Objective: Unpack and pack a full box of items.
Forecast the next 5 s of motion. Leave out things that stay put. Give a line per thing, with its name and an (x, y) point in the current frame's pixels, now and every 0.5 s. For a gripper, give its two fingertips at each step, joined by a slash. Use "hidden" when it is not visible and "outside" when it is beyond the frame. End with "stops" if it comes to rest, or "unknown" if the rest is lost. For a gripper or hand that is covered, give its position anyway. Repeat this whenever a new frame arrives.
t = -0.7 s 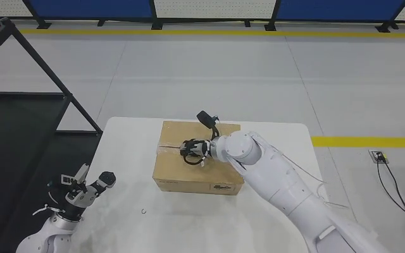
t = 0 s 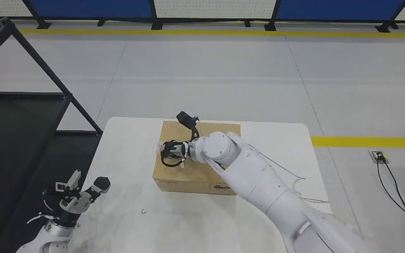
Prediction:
robot's left gripper: (107, 179)/(75, 171) (110, 179)/(78, 171) (117, 177)/(89, 167) (124, 175)/(99, 164) (130, 172)/(106, 160) (136, 170)/(114, 157) (132, 170)/(109, 157) (126, 170)/(101, 157) (126, 170)/(101, 157) (137, 168)/(115, 153) (140, 168)/(120, 153)
robot's right gripper: (160, 148)/(160, 148) (158, 146)/(158, 146) (173, 141)/(173, 141) (186, 138)/(186, 138) (204, 137)/(204, 137) (222, 140)/(222, 140) (212, 144)/(213, 144) (196, 144)/(196, 144) (195, 140)/(195, 140) (208, 138)/(208, 138) (227, 139)/(227, 139)

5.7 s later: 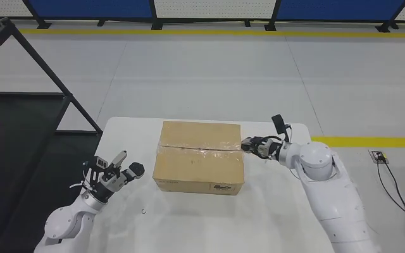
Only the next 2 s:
robot's right gripper: (242, 141)/(242, 141) (244, 147)/(244, 147) (240, 149)/(240, 149) (237, 154)/(237, 154) (254, 135)/(254, 135)

